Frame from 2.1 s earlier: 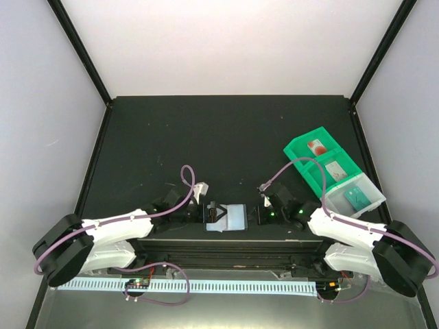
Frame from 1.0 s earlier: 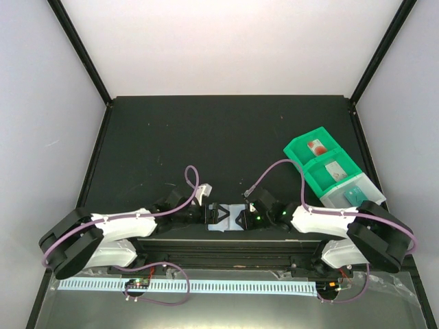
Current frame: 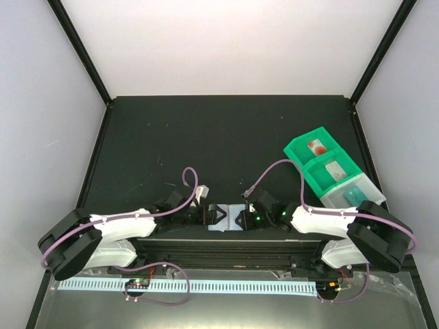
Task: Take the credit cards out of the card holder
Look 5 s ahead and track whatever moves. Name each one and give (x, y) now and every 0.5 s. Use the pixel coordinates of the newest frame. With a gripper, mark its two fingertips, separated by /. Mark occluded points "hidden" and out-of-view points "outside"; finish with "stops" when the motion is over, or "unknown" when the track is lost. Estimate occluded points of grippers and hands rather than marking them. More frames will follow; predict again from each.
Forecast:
robot's left gripper: (208, 215)/(226, 215) (212, 215)/(227, 214) (211, 210)/(226, 210) (213, 214)/(228, 213) (221, 215)/(229, 214) (227, 216)/(231, 216) (231, 216)/(235, 216) (228, 216)/(235, 216) (224, 213)/(232, 213) stops
robot's right gripper: (236, 221)/(241, 220) (235, 221)/(240, 220) (235, 221)/(240, 220) (235, 221)/(240, 220) (234, 220)/(239, 219) (235, 220)/(239, 220) (235, 220)/(239, 219) (245, 214)/(250, 214) (240, 213)/(245, 212) (238, 215)/(243, 215) (242, 217)/(245, 217)

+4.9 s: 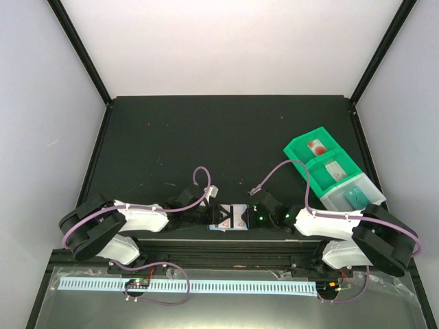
pale pink credit card: (237, 217) (237, 217) (237, 217) (237, 217) (237, 217) (237, 216) (237, 216) (231, 215) (223, 208) (213, 201) (210, 199)
robot's left gripper: (222, 215)/(229, 215) (224, 215)/(230, 214) (226, 216)/(229, 215) (228, 216)/(230, 216) (226, 216)/(231, 215) (229, 216)/(231, 215) (231, 215)/(231, 214) (226, 215)/(226, 215) (217, 206)/(217, 206) (207, 201)/(207, 201) (201, 198)/(201, 198)
robot's right gripper: (242, 217)/(245, 217) (243, 217)/(244, 216) (243, 216)/(244, 216) (243, 216)/(244, 216) (243, 217)/(244, 216) (243, 216)/(244, 216) (243, 216)/(243, 216) (243, 216)/(244, 216) (244, 210)/(246, 209) (233, 214)/(236, 208) (221, 216)/(223, 204)

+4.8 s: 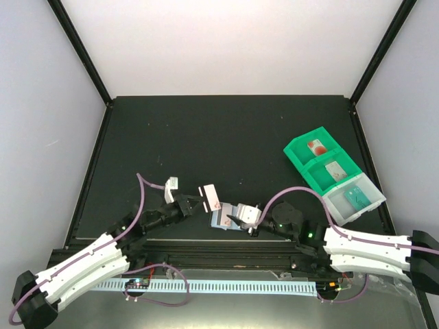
pale pink credit card: (210, 198) (209, 201) (210, 205) (212, 201) (226, 187) (252, 169) (291, 158) (328, 157) hidden hidden hidden
robot's left gripper: (203, 199)/(203, 199) (201, 201)/(201, 200) (202, 203)/(203, 203) (194, 200)/(204, 194) (180, 193)/(197, 193) (177, 194)/(197, 196) (187, 187)/(209, 195) stops
robot's right gripper: (228, 215)/(231, 205) (215, 219)/(217, 208) (213, 210)/(213, 210) (212, 206)/(212, 206) (230, 192)/(230, 192) (256, 171)/(256, 171) (294, 160)/(294, 160) (333, 157)/(333, 157) (340, 165)/(340, 165) (338, 165)/(338, 165) (338, 160)/(338, 160)

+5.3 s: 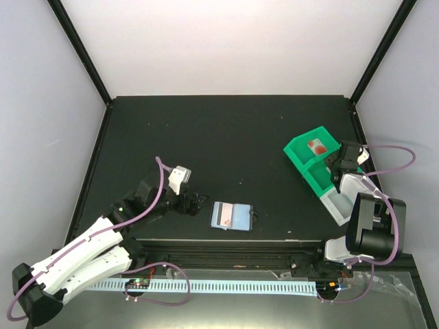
blue card holder: (232, 217) (232, 217) (232, 217) (232, 217) (232, 217) (238, 218) (243, 221) stops
pale pink credit card: (224, 215) (224, 215) (224, 215) (224, 215) (224, 215) (231, 217) (235, 221) stops
robot's left gripper: (187, 187)/(208, 196) (187, 187)/(207, 196) (187, 188)/(208, 196) (194, 197)/(212, 203) (208, 207)/(220, 208) (217, 214)/(222, 214) (222, 217)/(227, 217) (226, 219)/(229, 219) stops
robot's right gripper: (337, 159)/(338, 161) (338, 155)/(343, 162) (343, 156)/(350, 167) (328, 148)/(338, 160) (292, 161)/(303, 167) (256, 189)/(266, 190) (238, 211)/(244, 210) (241, 215)/(244, 215) (240, 218)/(243, 218) stops

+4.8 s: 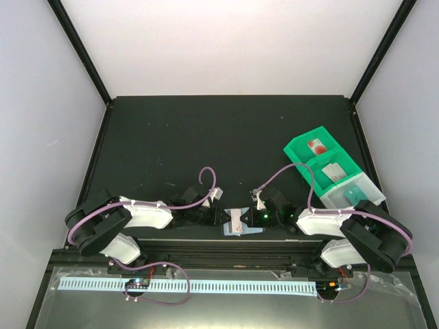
pale pink credit card: (235, 221) (236, 221) (236, 221) (236, 221) (235, 221) (237, 221) (237, 220) (241, 213) (247, 197) (245, 187) (239, 192)
robot's left gripper: (226, 219)/(230, 219) (225, 219)/(230, 219) (225, 219)/(230, 219) (225, 219)/(230, 219) (225, 219)/(230, 219) (225, 219)/(230, 219) (225, 218)/(229, 219) (221, 218)/(227, 218) (222, 208)/(232, 208) (223, 204)/(233, 201) (230, 202)/(235, 195)
robot's right gripper: (240, 219)/(240, 219) (241, 219)/(241, 219) (241, 219)/(244, 219) (239, 219)/(241, 219) (242, 219)/(242, 219) (241, 219)/(246, 220) (240, 219)/(242, 219) (248, 213)/(248, 213) (254, 195)/(254, 195) (250, 187)/(250, 187) (248, 193)/(248, 193)

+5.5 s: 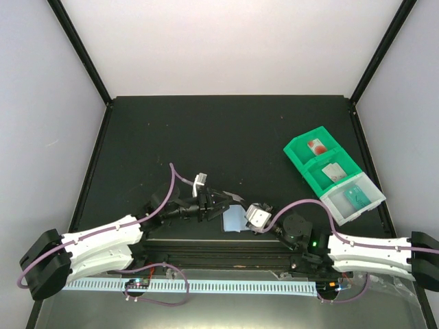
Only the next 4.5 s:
pale pink credit card: (234, 197) (233, 202) (232, 202) (228, 199) (224, 199) (227, 206) (228, 208) (229, 204) (243, 186) (278, 166)
robot's left gripper: (229, 206)/(232, 198) (225, 206)/(228, 198) (224, 205)/(225, 203) (221, 204)/(221, 203) (216, 202)/(216, 202) (219, 210)/(219, 210) (219, 211)/(220, 211) (216, 207)/(221, 212) (207, 202)/(220, 208) (206, 202)/(220, 210)
robot's right gripper: (241, 202)/(241, 202) (236, 207)/(236, 207) (234, 209)/(234, 209) (235, 212)/(243, 200) (241, 198)/(252, 187) (237, 205)/(244, 200) (238, 206)/(239, 205) (238, 205)/(238, 205) (251, 185)/(251, 185) (284, 164)/(284, 164)

